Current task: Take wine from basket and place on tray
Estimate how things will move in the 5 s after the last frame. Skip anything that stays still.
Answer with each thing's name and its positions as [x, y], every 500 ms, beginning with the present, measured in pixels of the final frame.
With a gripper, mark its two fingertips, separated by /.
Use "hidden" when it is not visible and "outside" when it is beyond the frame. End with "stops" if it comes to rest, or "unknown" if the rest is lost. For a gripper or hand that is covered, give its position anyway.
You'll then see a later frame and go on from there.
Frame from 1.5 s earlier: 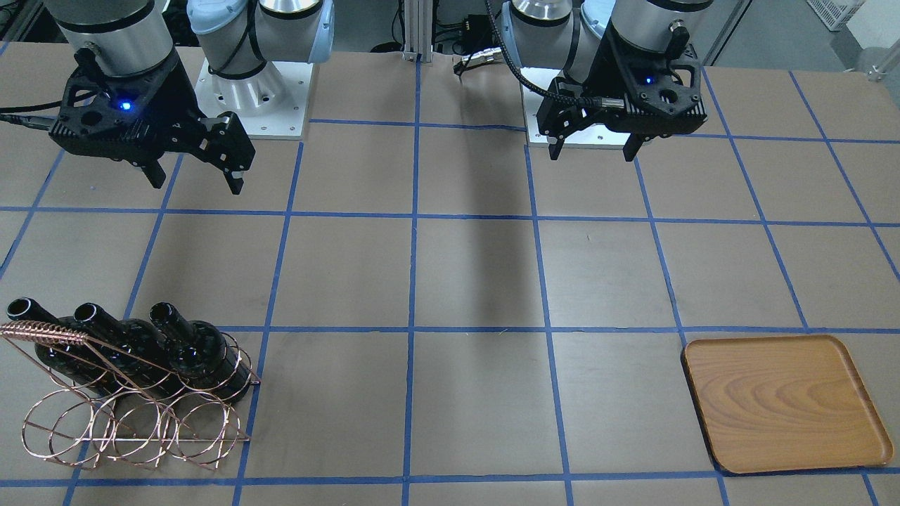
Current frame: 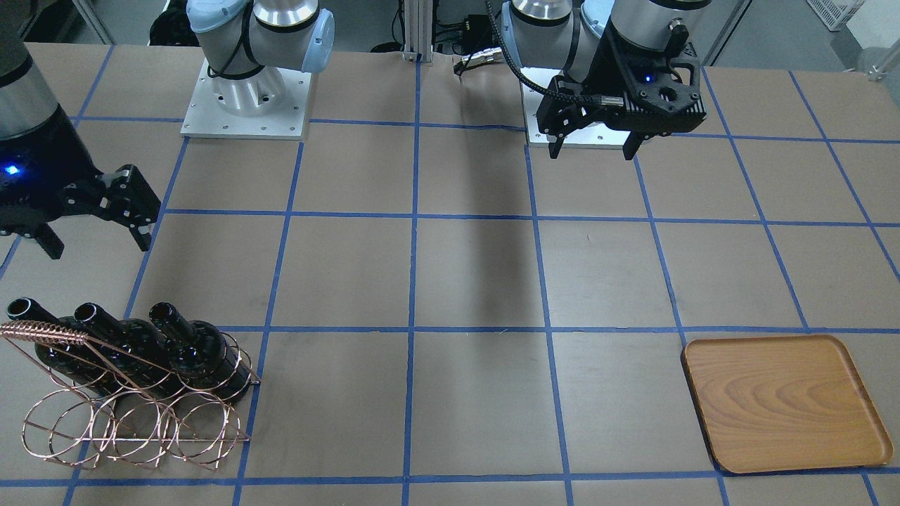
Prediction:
dark wine bottle: [129, 347] [129, 347] [129, 347] [129, 347] [129, 347] [129, 347] [129, 347] [129, 347] [128, 345] [123, 334] [121, 312]
robot's right gripper: [151, 239]/[69, 246] [122, 300]/[46, 311] [129, 317]/[61, 328] [136, 322]/[76, 331] [136, 323]/[88, 332] [130, 327]/[94, 333] [122, 334]/[85, 340] [122, 333]/[93, 338] [130, 326]/[104, 331] [118, 320]/[92, 326] [102, 294]/[74, 300]

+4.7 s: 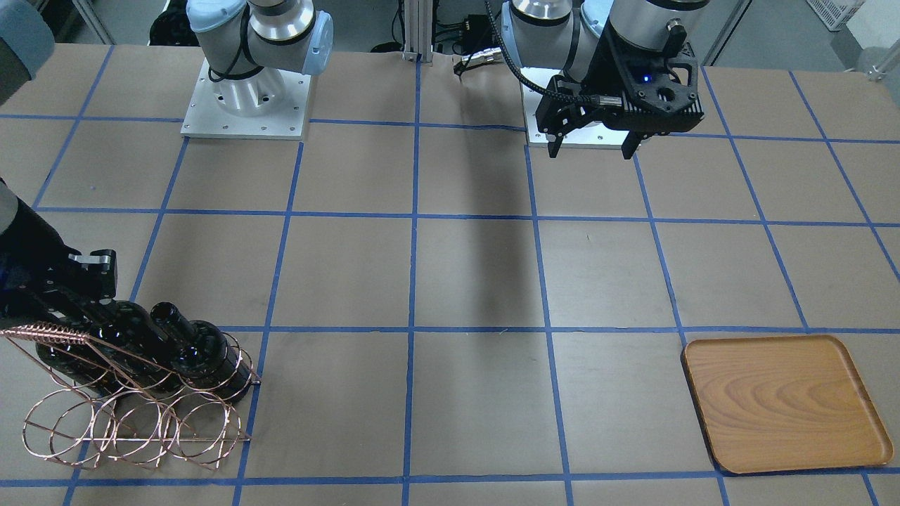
dark wine bottle: [121, 329] [121, 297] [121, 264] [186, 253] [271, 248] [344, 246] [407, 245] [467, 245] [480, 245] [491, 245] [491, 245]
robot's left gripper: [623, 152]/[556, 151] [623, 152]/[556, 150] [624, 152]/[556, 150] [624, 151]/[556, 150] [627, 150]/[559, 148] [666, 146]/[596, 143] [712, 147]/[641, 143] [753, 147]/[682, 143] [750, 147]/[680, 143] [748, 147]/[679, 142] [702, 147]/[636, 143]
robot's right gripper: [113, 313]/[86, 318] [94, 273]/[65, 278] [92, 222]/[63, 226] [131, 196]/[103, 200] [235, 196]/[210, 197] [357, 211]/[334, 210] [437, 211]/[416, 210] [478, 207]/[458, 205] [497, 206]/[476, 203] [519, 199]/[466, 194] [459, 202]/[391, 202]

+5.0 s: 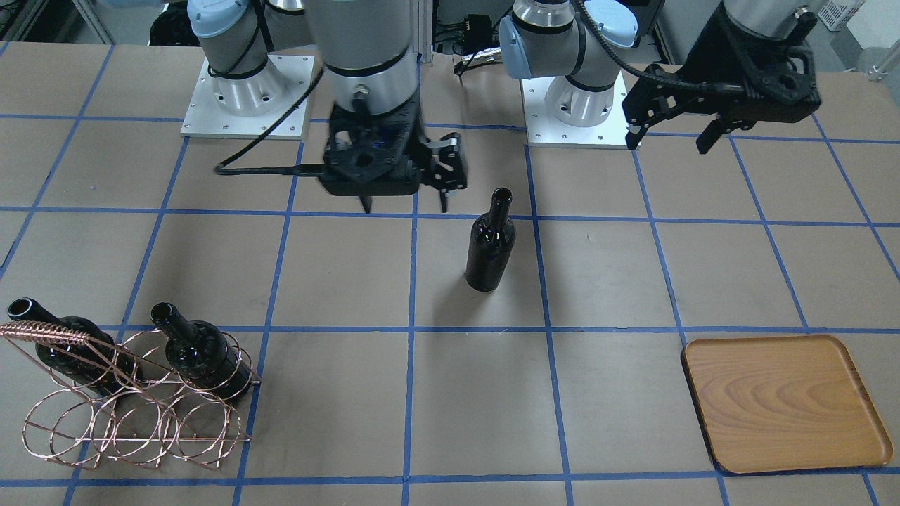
dark wine bottle: [491, 245] [491, 245] [491, 245] [491, 245] [491, 245] [491, 245] [491, 245] [491, 245] [491, 245] [491, 245] [509, 237]
robot's left gripper: [699, 147]/[634, 144] [593, 163]/[528, 163] [561, 191]/[499, 193] [554, 201]/[494, 204] [533, 208]/[475, 209] [529, 210]/[471, 210] [525, 203]/[468, 204] [525, 202]/[469, 205] [525, 207]/[469, 209] [515, 212]/[479, 213] [508, 213]/[488, 213]
robot's right gripper: [455, 203]/[387, 203] [304, 244]/[227, 242] [215, 248]/[133, 244] [187, 227]/[109, 221] [228, 215]/[159, 206] [240, 219]/[171, 209] stops

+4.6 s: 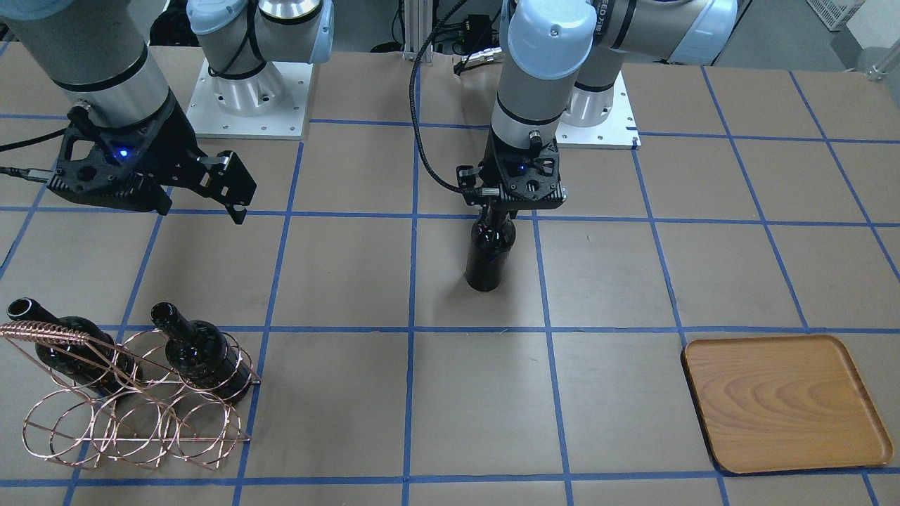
dark wine bottle: [491, 245] [514, 236] [536, 227] [625, 259] [733, 302] [814, 341] [820, 365] stops
robot's left gripper: [513, 212]/[482, 213] [508, 213]/[488, 213] [546, 194]/[523, 194] [683, 189]/[658, 187] [824, 240]/[799, 237] [886, 322]/[861, 318] [891, 342]/[868, 339] [884, 343]/[861, 340] outside/[848, 321] [890, 267]/[824, 260] [746, 220]/[677, 217]

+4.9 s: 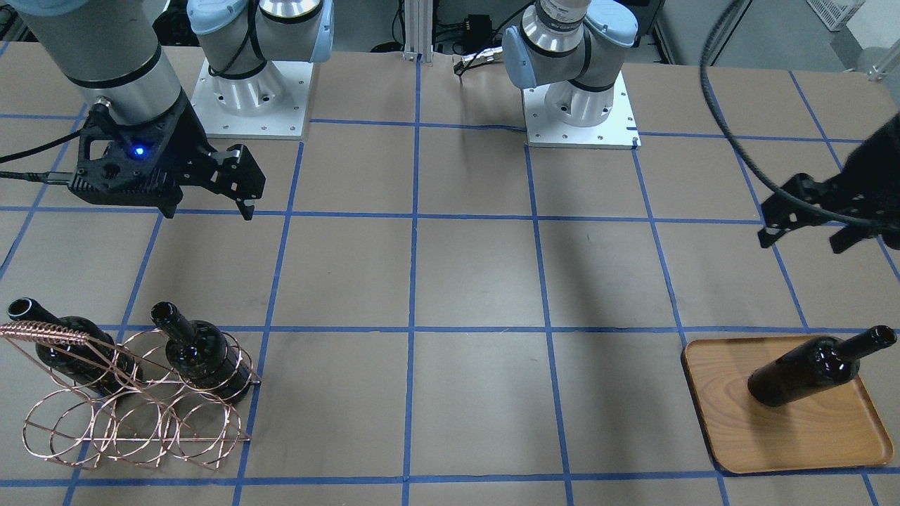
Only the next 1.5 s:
robot's left gripper: [786, 231]/[717, 227] [674, 194]/[605, 191] [661, 185]/[593, 184] [661, 181]/[593, 180]

